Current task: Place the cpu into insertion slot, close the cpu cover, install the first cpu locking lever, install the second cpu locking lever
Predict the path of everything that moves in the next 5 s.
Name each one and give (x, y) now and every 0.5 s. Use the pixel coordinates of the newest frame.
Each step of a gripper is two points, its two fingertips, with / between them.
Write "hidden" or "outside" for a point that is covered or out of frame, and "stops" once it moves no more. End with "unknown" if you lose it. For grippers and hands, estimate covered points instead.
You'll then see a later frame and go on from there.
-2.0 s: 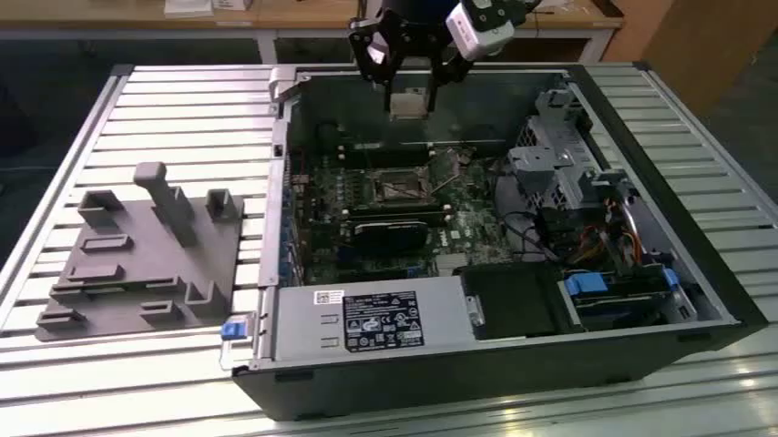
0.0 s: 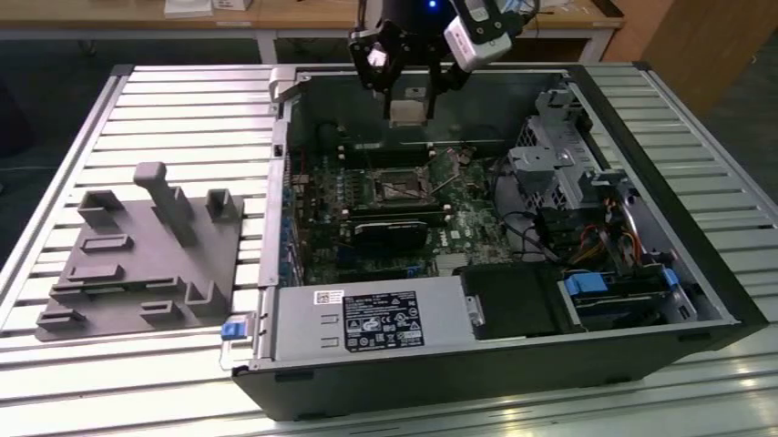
silver cpu chip: (407, 113) (407, 119) (407, 125) (407, 130) (408, 135) (408, 138) stops
gripper: (423, 127)/(389, 127) (423, 132)/(389, 133) (422, 137)/(389, 138) (423, 142)/(389, 143) (423, 146)/(390, 147) (424, 150)/(391, 150) (425, 152)/(392, 151) (426, 153)/(393, 150) stops

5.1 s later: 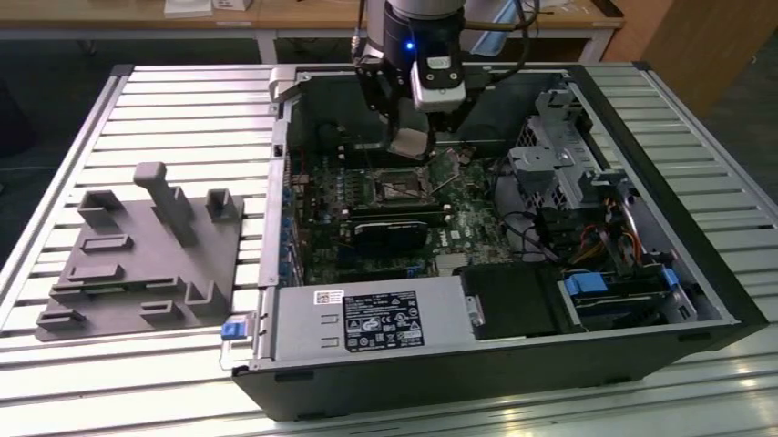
silver cpu chip: (408, 143) (409, 144) (410, 145) (410, 146) (410, 147) (409, 149) (408, 152) (408, 155) stops
gripper: (427, 158)/(396, 149) (427, 160)/(397, 148) (427, 161)/(398, 148) (427, 163)/(400, 148) (427, 165)/(401, 149) (426, 169)/(403, 151) (425, 173)/(404, 153) (424, 176)/(405, 156) (422, 179)/(406, 158) stops

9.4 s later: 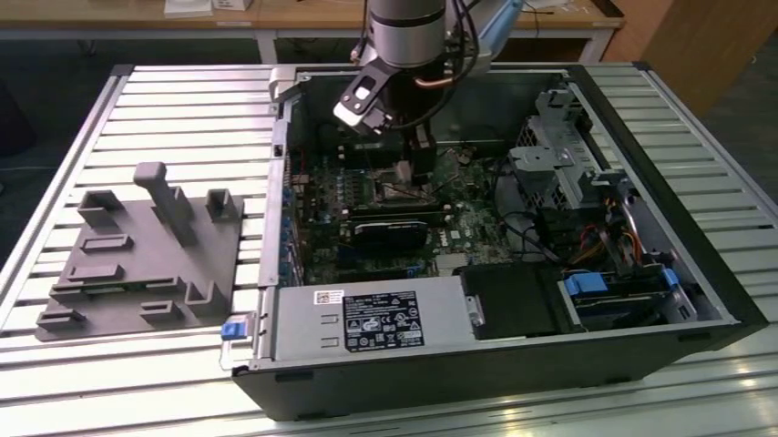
gripper: (418, 191)/(411, 170) (415, 192)/(409, 171) (414, 192)/(408, 171) (412, 191)/(407, 170) (410, 190)/(405, 170) (409, 191)/(403, 170) (408, 192)/(402, 171) (407, 194)/(401, 173) (406, 196)/(401, 176) stops

